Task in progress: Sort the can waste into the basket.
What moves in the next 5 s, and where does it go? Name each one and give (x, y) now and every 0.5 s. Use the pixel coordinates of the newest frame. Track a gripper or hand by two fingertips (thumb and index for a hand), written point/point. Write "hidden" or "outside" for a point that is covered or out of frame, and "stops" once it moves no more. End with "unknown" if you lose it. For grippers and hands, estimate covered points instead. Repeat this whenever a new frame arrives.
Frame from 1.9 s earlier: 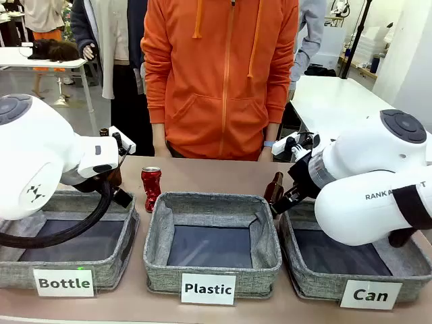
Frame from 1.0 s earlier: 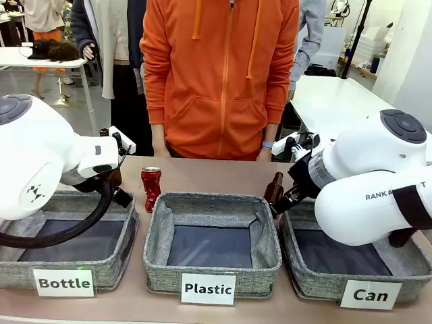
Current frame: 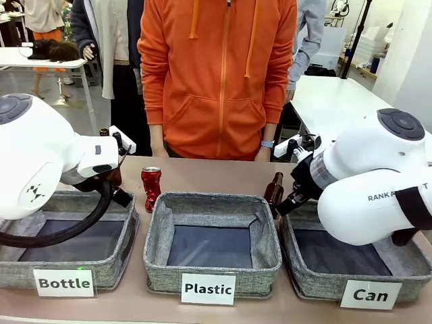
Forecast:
brown glass bottle: (273, 196) (273, 196) (273, 196) (273, 196) (273, 196) (273, 196) (260, 179) (224, 127) (201, 116) (135, 176) (108, 213)
hand on the left: (167, 160)/(162, 169) (168, 160)/(162, 169) (169, 160)/(163, 169) (169, 160)/(163, 169) (167, 159)/(162, 168) (167, 158)/(162, 167) (169, 155)/(164, 164) (190, 138)/(192, 148) (209, 104)/(209, 138) (144, 169)/(130, 178) (125, 182)/(96, 191)
hand on the right: (255, 162)/(260, 171) (255, 162)/(260, 171) (255, 162)/(260, 171) (255, 161)/(259, 171) (246, 144)/(246, 154) (254, 176)/(265, 184) (251, 172)/(266, 186) (229, 118)/(222, 140) (218, 108)/(210, 136) (243, 151)/(246, 156) (256, 157)/(260, 164)
robot's left gripper: (134, 199)/(112, 183) (135, 192)/(116, 175) (38, 172)/(40, 160) outside outside outside outside outside/(7, 135) (74, 167)/(86, 150) (88, 152)/(98, 139) outside
robot's right gripper: (301, 194)/(277, 209) (309, 192)/(281, 203) (349, 165)/(342, 148) outside outside outside stops

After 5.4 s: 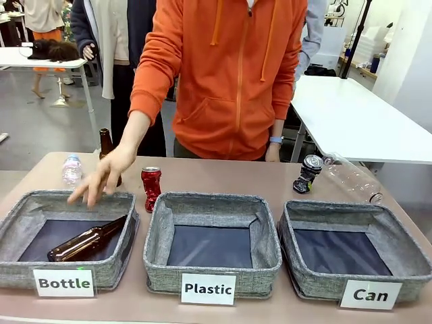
large clear plastic bottle: (352, 178) (352, 178) (352, 178) (352, 178) (352, 178) (352, 178) (353, 171) (355, 163) (311, 132) (251, 124) (232, 165)
hand on the left: (109, 192)/(70, 202) (205, 115)/(200, 122) (180, 157)/(175, 165) (179, 157)/(174, 166) (178, 158)/(173, 166) (186, 159)/(182, 167) (184, 159)/(179, 167) (182, 159)/(177, 168) (180, 159)/(175, 168) (178, 159)/(173, 168) (177, 157)/(171, 166)
hand on the right: (267, 162)/(271, 170) (277, 163)/(280, 171) (257, 160)/(261, 168) (261, 156)/(264, 163) (265, 153)/(267, 159) (315, 134)/(311, 141) (327, 146)/(340, 149) (340, 159)/(369, 157) (307, 120)/(311, 136) (259, 108)/(239, 136) (244, 152)/(226, 176)
robot's left gripper: outside outside (43, 165)/(48, 148) (103, 183)/(111, 167) (114, 178)/(121, 163) (121, 182)/(125, 168) (146, 178)/(142, 165) (153, 184)/(150, 170) (158, 192)/(156, 179) (166, 191)/(165, 183) (168, 190)/(168, 186)

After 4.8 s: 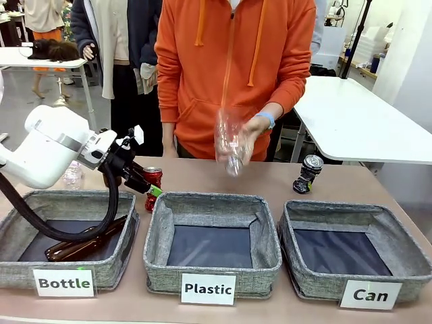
crushed red can: (153, 189) (142, 182) (93, 157) hidden hidden (103, 192) (235, 187) (259, 200) (283, 212) (307, 224) (331, 237)
large clear plastic bottle: (231, 141) (229, 200) (211, 248) (211, 252) stops
small plastic bottle with pink label: (72, 172) (72, 172) (72, 172) (72, 172) (72, 172) (72, 172) (73, 171) (74, 168) (75, 165) (76, 162) (77, 159)
hand on the left: (177, 158)/(172, 167) (176, 156)/(171, 165) (174, 156)/(169, 166) (169, 158)/(164, 167) (162, 159)/(158, 168) (157, 159)/(153, 168) (151, 158)/(145, 167) (137, 157)/(126, 163) (122, 155)/(106, 159) (107, 154)/(86, 155) (92, 153)/(67, 151)
hand on the right: (244, 128)/(226, 157) (243, 179)/(224, 197) (243, 178)/(221, 185) (249, 143)/(244, 142) (252, 161)/(256, 169) (248, 162)/(252, 171) (250, 162)/(254, 171) (253, 162)/(257, 171) (256, 162)/(260, 170) (259, 162)/(263, 170) (263, 162)/(267, 170)
robot's left gripper: (167, 188)/(167, 184) (163, 180)/(164, 177) (75, 170)/(82, 164) outside outside (118, 198)/(131, 188) (281, 200)/(289, 189) (342, 224)/(350, 215) (344, 233)/(357, 218) (344, 233)/(359, 215) (338, 229)/(358, 202)

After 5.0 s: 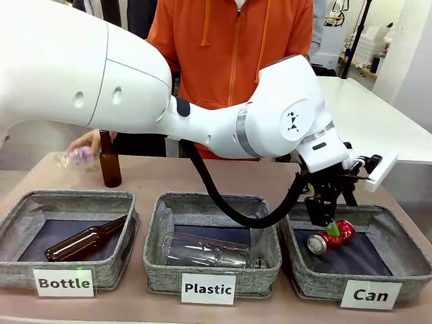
small plastic bottle with pink label: (77, 159) (120, 114) (193, 120) (199, 158) (206, 197) (210, 228) (209, 234) (207, 238) stops
hand on the left: (92, 153)/(67, 151) (133, 122)/(121, 124) (189, 120)/(194, 134) (194, 129)/(200, 146) (198, 138)/(205, 159) (198, 147)/(205, 169) (180, 153)/(180, 168) (164, 158)/(159, 167) (159, 158)/(154, 167) stops
hand on the right: (263, 162)/(267, 170) (259, 163)/(263, 172) (258, 163)/(262, 172) (257, 163)/(261, 172) (257, 163)/(261, 172) (255, 163)/(259, 171) (248, 162)/(252, 171) stops
robot's left gripper: (338, 229)/(358, 202) (320, 213)/(335, 188) (213, 144)/(232, 122) (42, 132)/(61, 122) outside outside outside stops
robot's right gripper: outside outside outside outside outside outside outside outside (418, 175)/(418, 174) (411, 167)/(408, 175) (390, 165)/(388, 173)

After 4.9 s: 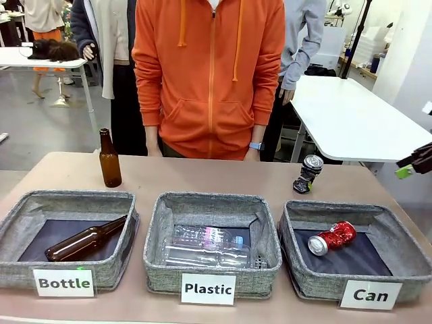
brown glass bottle: (110, 161) (116, 159) (123, 158) (138, 155) (168, 132) (126, 146) (75, 204) (59, 231) stops
crushed black can: (308, 174) (308, 174) (308, 174) (308, 174) (308, 174) (308, 174) (308, 174) (308, 174) (307, 174) (313, 169) (328, 156)
hand on the left: (162, 158)/(157, 167) (154, 159)/(144, 168) (147, 159)/(131, 169) (152, 155)/(132, 168) (159, 132)/(167, 145) (115, 140)/(128, 157) (83, 184)/(67, 202) (85, 203)/(47, 217) (124, 176)/(98, 187) (167, 149)/(167, 158) (163, 156)/(159, 165)
hand on the right: (244, 163)/(249, 171) (248, 163)/(252, 171) (251, 163)/(256, 171) (254, 163)/(259, 171) (253, 163)/(258, 172) (254, 163)/(258, 172) (255, 163)/(259, 172) (255, 163)/(259, 171) (253, 163)/(257, 172) (249, 163)/(253, 172) (243, 163)/(247, 172)
robot's right gripper: (400, 167)/(398, 174) (354, 163)/(353, 171) (342, 167)/(342, 178) (339, 169)/(340, 180) (319, 176)/(322, 189) (307, 175)/(308, 188) (301, 175)/(303, 187) (300, 172)/(303, 184) (298, 173)/(301, 183) (298, 176)/(299, 179) (312, 163)/(312, 163)

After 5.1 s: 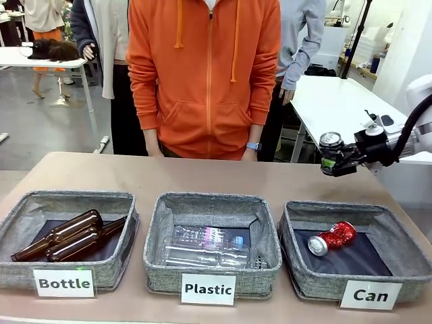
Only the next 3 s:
crushed black can: (331, 154) (357, 184) (356, 217) (354, 240) (356, 254) (364, 255) (372, 256)
hand on the left: (163, 157)/(158, 167) (156, 159)/(152, 169) (159, 160)/(154, 170) (178, 160)/(172, 169) (188, 159)/(182, 168) (183, 159)/(178, 168) (179, 159)/(173, 168)
hand on the right: (242, 163)/(246, 171) (245, 164)/(250, 173) (250, 163)/(254, 172) (263, 165)/(267, 173) (270, 165)/(273, 174) (267, 165)/(270, 174) (264, 165)/(267, 173)
robot's right gripper: (315, 164)/(315, 164) (350, 206)/(350, 206) (363, 241)/(363, 241) (363, 232)/(374, 245) (362, 229)/(376, 246) (344, 206)/(363, 222) (351, 158)/(370, 150)

